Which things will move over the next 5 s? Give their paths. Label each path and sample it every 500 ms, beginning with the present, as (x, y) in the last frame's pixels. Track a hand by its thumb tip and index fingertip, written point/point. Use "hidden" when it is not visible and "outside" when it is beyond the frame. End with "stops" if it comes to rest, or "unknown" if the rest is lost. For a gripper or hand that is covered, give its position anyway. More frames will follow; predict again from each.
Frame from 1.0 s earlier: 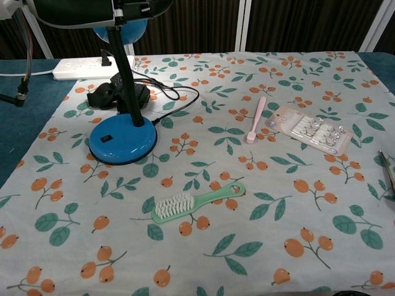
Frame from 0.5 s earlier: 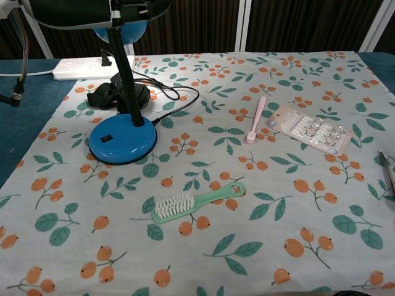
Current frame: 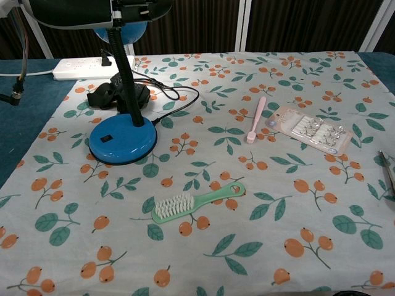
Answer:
black five-fingered robot hand: outside outside (121, 62)/(168, 38) (62, 136)/(105, 93) (38, 153)/(76, 120) (55, 157)/(92, 127) (67, 164)/(104, 135) (73, 167)/(110, 139) outside outside outside

